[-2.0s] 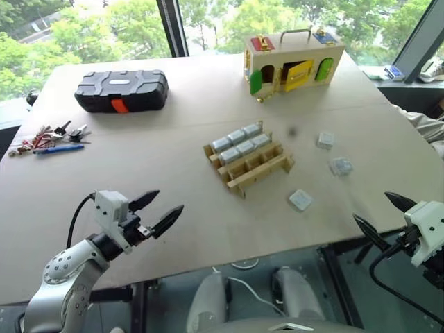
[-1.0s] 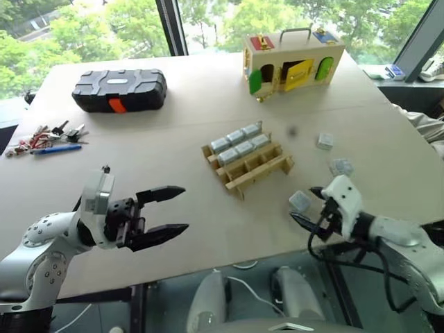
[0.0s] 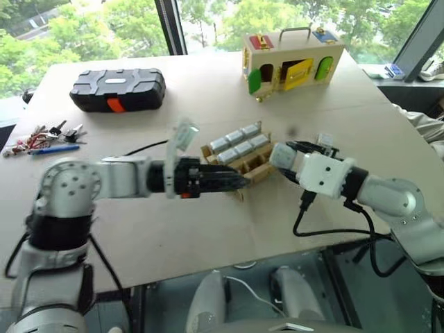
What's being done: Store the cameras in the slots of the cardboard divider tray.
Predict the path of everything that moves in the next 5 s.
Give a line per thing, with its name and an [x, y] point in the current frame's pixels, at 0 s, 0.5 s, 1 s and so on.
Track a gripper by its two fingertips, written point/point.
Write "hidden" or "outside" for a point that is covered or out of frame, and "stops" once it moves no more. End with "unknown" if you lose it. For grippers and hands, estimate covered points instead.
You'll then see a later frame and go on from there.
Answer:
small silver camera: [282, 156] [265, 155] [251, 152] [241, 156] [241, 165] stops
small silver camera: hidden hidden hidden [346, 169] [346, 170] [345, 170] [345, 170] [342, 169] [343, 169] [345, 167] [309, 144]
left gripper: [239, 172]/[250, 182] [262, 154]/[269, 159] [263, 147]/[269, 150] [250, 154]/[257, 160] [247, 163]/[254, 170] [245, 165]/[250, 173] [235, 147]/[243, 154] [204, 104]/[219, 110] [190, 149]/[198, 176] [203, 151]/[210, 183] [254, 140]/[260, 150]
right gripper: [277, 167]/[286, 143] [256, 165]/[266, 139] [268, 176]/[284, 134] [309, 194]/[325, 153] [309, 195]/[326, 153] [309, 198]/[326, 156] [310, 196]/[329, 156] [315, 193]/[336, 157] [331, 173]/[355, 165] [336, 171]/[354, 162] [302, 155]/[315, 134]

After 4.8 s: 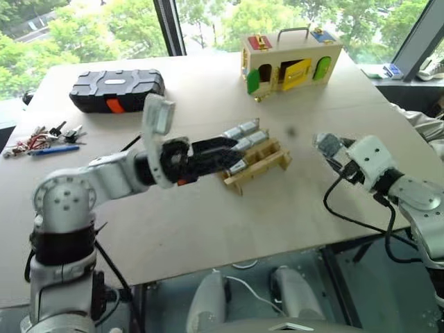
small silver camera: [330, 145] [277, 142] [275, 133] [272, 129] [260, 146] [257, 150] [257, 152] [256, 155] stops
left gripper: [238, 142]/[243, 155] [278, 138]/[284, 141] [277, 132]/[283, 136] [274, 129]/[281, 135] [259, 143]/[266, 151] [255, 147]/[262, 156] [254, 149]/[261, 158] [255, 140]/[267, 157] [243, 111]/[260, 126] [210, 132]/[225, 154] [190, 151]/[202, 181]
right gripper: [323, 154]/[337, 137] [271, 155]/[282, 128] [305, 168]/[319, 135] [335, 178]/[352, 140] [336, 183]/[353, 145] [337, 186]/[354, 149] [337, 186]/[355, 149] [337, 190]/[355, 152] [332, 173]/[353, 142] [322, 153]/[345, 138] [317, 141]/[338, 137]

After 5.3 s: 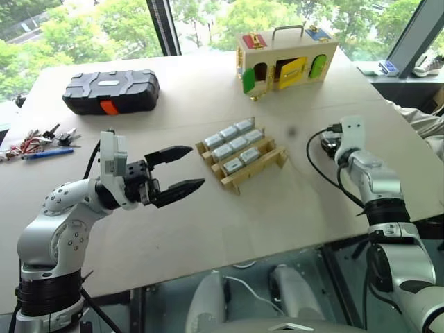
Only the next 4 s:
small silver camera: [233, 166] [233, 166] [235, 166] [243, 165] [244, 164] [242, 164] stops
small silver camera: [250, 155] [250, 155] [252, 155] [260, 155] [261, 155] [259, 155] stops
small silver camera: [329, 138] [300, 140] [268, 142] [268, 136] [269, 131] [272, 139] [275, 144] stops
left gripper: [193, 148]/[205, 180] [225, 145]/[234, 162] [258, 140]/[264, 143] [260, 132]/[267, 135] [265, 127]/[271, 131] [268, 133]/[274, 140] [264, 139]/[271, 148] [226, 152]/[239, 165] [188, 165]/[206, 181]
right gripper: [321, 142]/[337, 137] [293, 149]/[308, 135] [268, 159]/[280, 133] [287, 173]/[302, 138] [320, 179]/[335, 142] [327, 172]/[345, 135] [330, 171]/[349, 134] [329, 175]/[349, 142] [327, 180]/[348, 150]

